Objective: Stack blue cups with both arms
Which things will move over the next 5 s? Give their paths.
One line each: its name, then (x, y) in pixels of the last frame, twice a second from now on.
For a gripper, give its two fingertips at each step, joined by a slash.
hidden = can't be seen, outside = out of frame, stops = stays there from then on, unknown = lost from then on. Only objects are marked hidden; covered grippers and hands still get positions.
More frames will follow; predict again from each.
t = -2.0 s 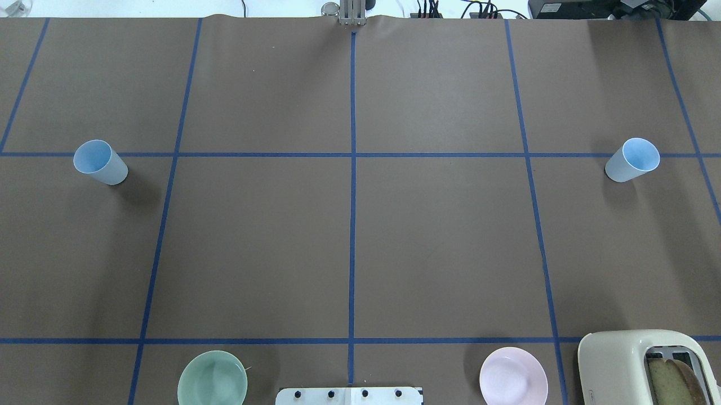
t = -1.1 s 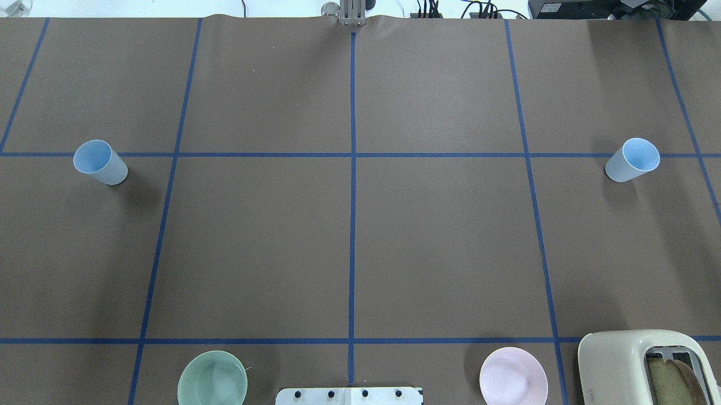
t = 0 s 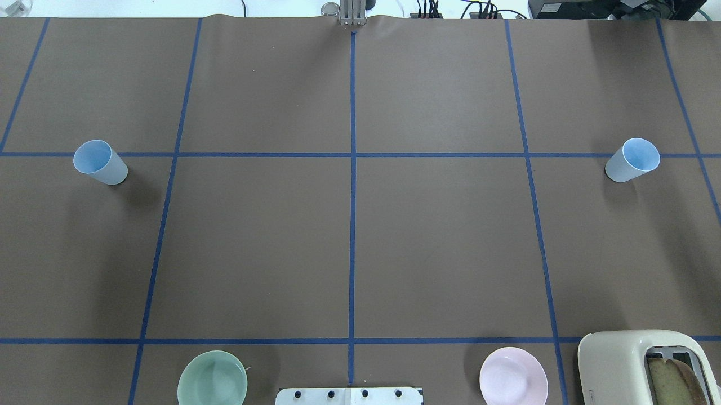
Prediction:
light blue cup: (100, 162) (100, 162) (101, 161) (108, 157) (114, 153) (154, 153) (288, 176) (338, 202) (358, 221) stops
robot's left gripper: outside outside/(10, 109) (42, 136)/(82, 141) (77, 154)/(100, 159) (98, 154)/(99, 154) (167, 131)/(169, 131) (288, 182)/(289, 182) (336, 211)/(338, 212) (342, 221)/(344, 221) (339, 222)/(340, 222) (320, 200)/(343, 201)

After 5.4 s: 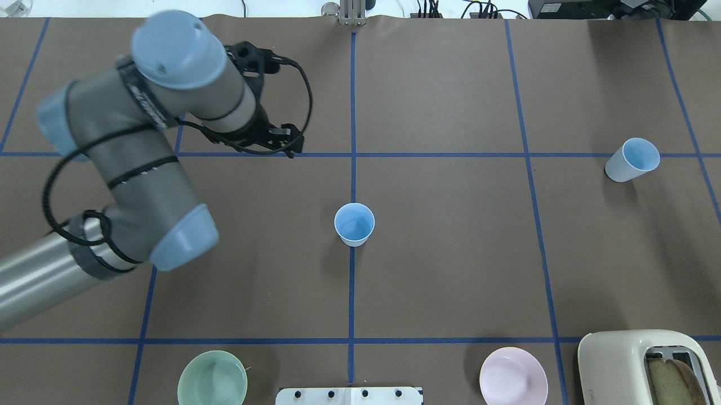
light blue cup: (633, 160) (633, 160) (633, 160) (633, 160) (633, 160) (634, 159) (616, 133) (569, 115) (461, 120) (382, 161) (363, 198)
robot's left gripper: (246, 148)/(292, 154) (82, 78)/(127, 94) outside outside outside outside outside outside outside stops
robot's right gripper: outside (690, 118)/outside (656, 142)/(687, 123) (634, 147)/(664, 128) (640, 154)/(667, 138) (647, 151)/(655, 147) (640, 135)/(641, 134) (599, 97)/(600, 97) (479, 107)/(480, 107) (394, 168)/(395, 168) (378, 204)/(379, 204)

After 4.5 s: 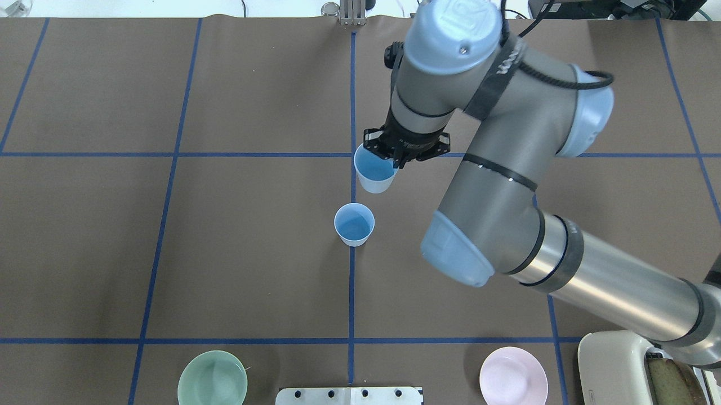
light blue cup: (375, 166) (361, 201) (351, 211) (353, 217) stops
robot's right gripper: (391, 174)/(392, 174) (377, 205)/(378, 205) (371, 207)/(373, 207) (374, 212)/(375, 212) (369, 212)/(374, 212) (355, 200)/(388, 201) (406, 123)/(453, 123) (583, 62)/(627, 51) outside outside outside

